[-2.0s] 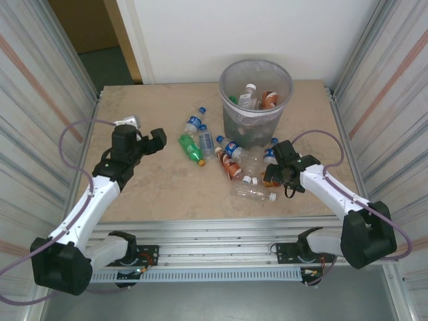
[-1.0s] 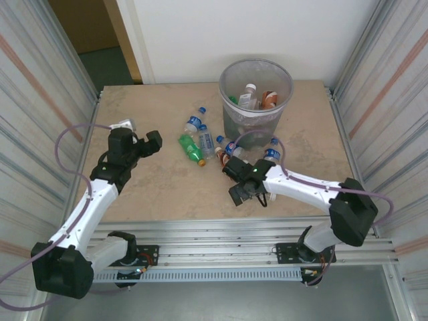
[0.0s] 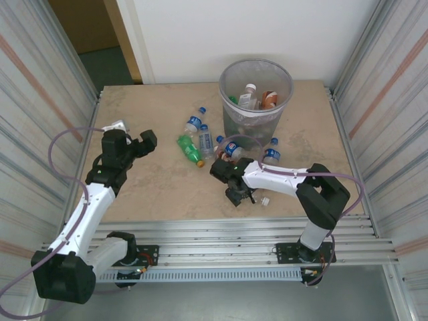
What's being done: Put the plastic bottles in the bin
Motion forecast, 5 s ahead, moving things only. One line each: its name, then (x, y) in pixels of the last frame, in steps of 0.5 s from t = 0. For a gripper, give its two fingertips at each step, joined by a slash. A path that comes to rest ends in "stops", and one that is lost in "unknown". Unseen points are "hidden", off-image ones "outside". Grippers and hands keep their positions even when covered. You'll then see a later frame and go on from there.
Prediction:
large clear bottle with white cap: (248, 193) (239, 201) (241, 159) (243, 117) (255, 76) (251, 82) (251, 94) stops
robot's left gripper: (128, 143)/(150, 134) (127, 143)/(149, 134) (128, 144)/(149, 134) (132, 144)/(153, 135) (136, 145)/(156, 137) (139, 145)/(159, 136) (144, 146)/(163, 137) (163, 143)/(182, 137) (172, 144)/(192, 138) (176, 149)/(194, 142) (177, 150)/(193, 144)
robot's right gripper: (238, 198)/(250, 186) (228, 202)/(239, 192) (220, 187)/(230, 178) (229, 116)/(243, 110) (251, 62)/(265, 61) (244, 75)/(257, 75) (241, 81)/(262, 81) (254, 80)/(280, 79) (280, 124)/(307, 126) (287, 151)/(314, 156) (288, 153)/(314, 158)

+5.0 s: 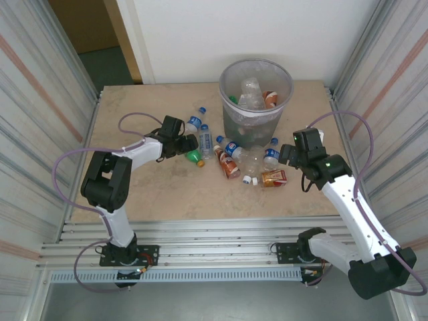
large clear bottle with white cap: (251, 94) (251, 94) (251, 94) (251, 94) (251, 94) (251, 94) (251, 94) (251, 94) (255, 96) (262, 97) (263, 97)
green bottle with yellow cap: (189, 150) (181, 154) (176, 147) (172, 140) (184, 118) (207, 86) (224, 68) (232, 70) (236, 80) (241, 91) (243, 91)
robot's left gripper: (177, 150)/(193, 144) (174, 155)/(189, 151) (173, 156)/(184, 153) (166, 143)/(178, 140) (169, 123)/(182, 121) (200, 75)/(212, 75) (220, 64)/(232, 63) (228, 73)/(239, 72) (231, 72)/(245, 71) (236, 73)/(246, 74) (237, 77)/(247, 78)

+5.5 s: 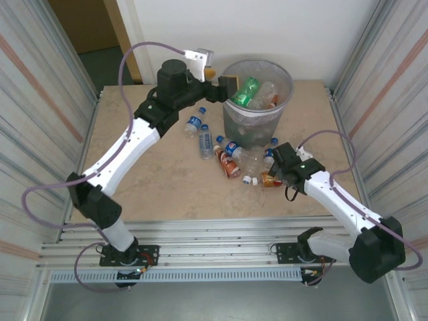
bottle with red and gold label: (271, 179) (271, 179) (271, 179) (269, 178) (271, 181) (278, 184) (285, 157) (293, 109) (273, 85) (246, 67) (234, 82)
robot's left gripper: (216, 72)/(236, 79) (180, 96)/(204, 102) (161, 108)/(186, 111) (153, 111)/(179, 112) (154, 118)/(179, 119) (152, 118)/(177, 119) (150, 122)/(175, 123) (150, 124)/(175, 125) (158, 128)/(181, 128) (161, 130)/(184, 129) (163, 130)/(185, 130)
robot's right gripper: (279, 171)/(302, 182) (272, 179)/(293, 193) (273, 179)/(290, 196) (265, 174)/(281, 192) (265, 177)/(280, 195) (272, 185)/(282, 195) (289, 167)/(300, 176) (293, 108)/(307, 114) (265, 78)/(277, 82) (238, 67)/(251, 71) (230, 72)/(249, 79)

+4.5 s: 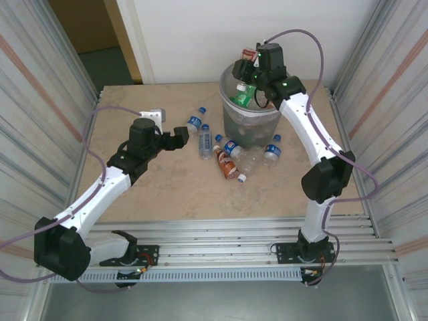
bottle with red and gold label: (246, 67) (234, 82) (234, 82) (235, 80) (236, 82) stops
water bottle with blue label: (195, 122) (195, 122) (195, 122) (195, 122) (195, 122) (195, 122) (195, 122) (194, 121) (192, 119) (188, 113) (197, 96)
robot's left gripper: (161, 130)/(184, 129) (163, 130)/(185, 130) (163, 131)/(186, 130) (164, 129)/(187, 128) (170, 114)/(190, 114) (178, 111)/(195, 113) (183, 117)/(199, 121) (183, 121)/(198, 125) (182, 126)/(195, 129) (180, 127)/(191, 130) (178, 96)/(191, 99)
robot's right gripper: (239, 67)/(251, 71) (230, 72)/(249, 79) (236, 68)/(250, 72) (242, 71)/(254, 74) (245, 72)/(260, 76) (245, 68)/(267, 71) (259, 91)/(287, 94) (271, 105)/(299, 109) (274, 110)/(302, 114) (279, 112)/(307, 117) (286, 117)/(314, 123)

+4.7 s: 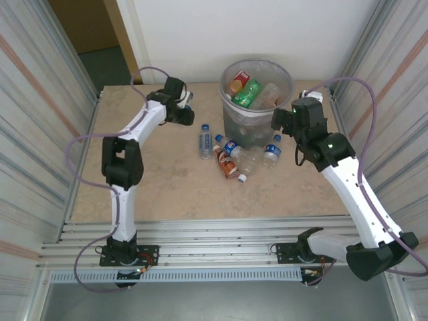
water bottle with blue label: (185, 110) (205, 87) (224, 71) (237, 70) (240, 74) (239, 83) (238, 92) stops
robot's left gripper: (177, 117)/(189, 120) (189, 91)/(203, 94) (222, 79)/(235, 81) (235, 85)/(248, 84) (234, 84)/(250, 83) (233, 84)/(249, 83) (210, 80)/(231, 82) (163, 107)/(187, 104) (140, 123)/(164, 115) (135, 123)/(159, 114) (136, 125)/(159, 116)
robot's right gripper: (282, 114)/(310, 119) (288, 120)/(316, 127) (291, 126)/(319, 134) (290, 128)/(318, 136) (290, 128)/(317, 136) (288, 128)/(316, 136) (282, 135)/(308, 143) (277, 145)/(300, 155) (278, 149)/(299, 160) (271, 150)/(291, 159) (267, 149)/(287, 158)

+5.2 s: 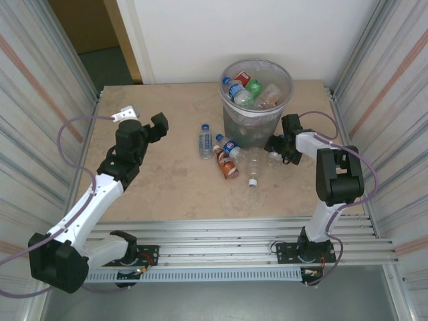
water bottle with blue label: (276, 151) (281, 153) (289, 149) (306, 99) (295, 78) (277, 67) (266, 68) (265, 83) (267, 86) stops
robot's left gripper: (137, 125)/(159, 116) (137, 126)/(159, 117) (137, 126)/(159, 117) (136, 127)/(159, 118) (138, 127)/(160, 118) (140, 124)/(163, 116) (140, 124)/(163, 116) (140, 124)/(163, 116) (144, 125)/(166, 117) (150, 126)/(172, 119) (148, 129)/(169, 121)
robot's right gripper: (270, 149)/(289, 158) (274, 150)/(289, 157) (282, 151)/(293, 156) (302, 102)/(315, 105) (290, 65)/(303, 64) (272, 57)/(284, 53) (261, 69)/(276, 61) (256, 74)/(269, 66) (249, 68)/(271, 56) (272, 107)/(298, 107) (270, 155)/(293, 161)

